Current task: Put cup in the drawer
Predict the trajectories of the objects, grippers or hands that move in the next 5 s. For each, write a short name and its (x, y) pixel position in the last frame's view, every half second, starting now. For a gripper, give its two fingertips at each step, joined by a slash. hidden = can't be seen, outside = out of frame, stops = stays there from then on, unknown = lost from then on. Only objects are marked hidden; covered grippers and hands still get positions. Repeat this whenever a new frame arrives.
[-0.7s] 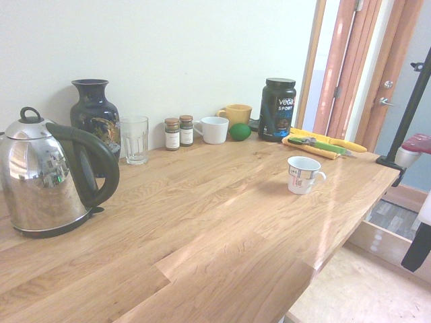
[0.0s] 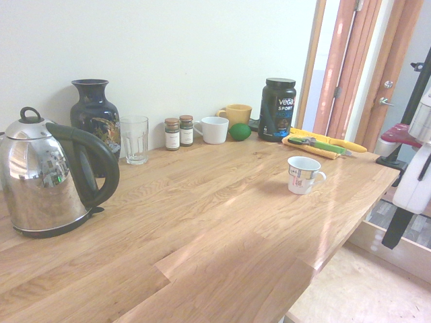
robot gripper: (388, 246)/(410, 217) (355, 210)/(376, 190) (324, 179)/(344, 166) (299, 166)/(320, 156) (291, 174)/(313, 163) (289, 190)/(312, 176) (287, 199)/(310, 184) (288, 198)/(308, 185) (290, 198)/(306, 186) (292, 196)/(304, 187) (294, 194)/(303, 186)

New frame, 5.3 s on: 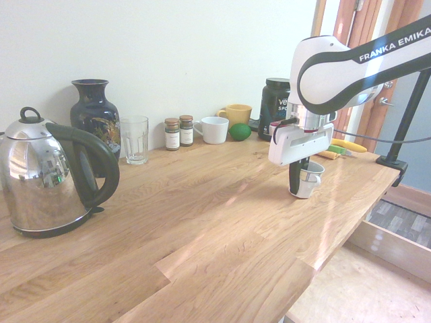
white patterned cup: (306, 178) (310, 170) (338, 161) (391, 181) (418, 210) (419, 242) (406, 268) (394, 277) (393, 288) (393, 295) (393, 295)
robot gripper: (294, 194)/(303, 186) (297, 184)/(306, 177) (324, 176)/(332, 169) (378, 195)/(383, 186) (410, 226)/(413, 213) (411, 256)/(413, 242) (396, 284)/(398, 268) (386, 297)/(389, 281) (385, 309)/(388, 292) (384, 315)/(387, 298) (383, 316)/(387, 294)

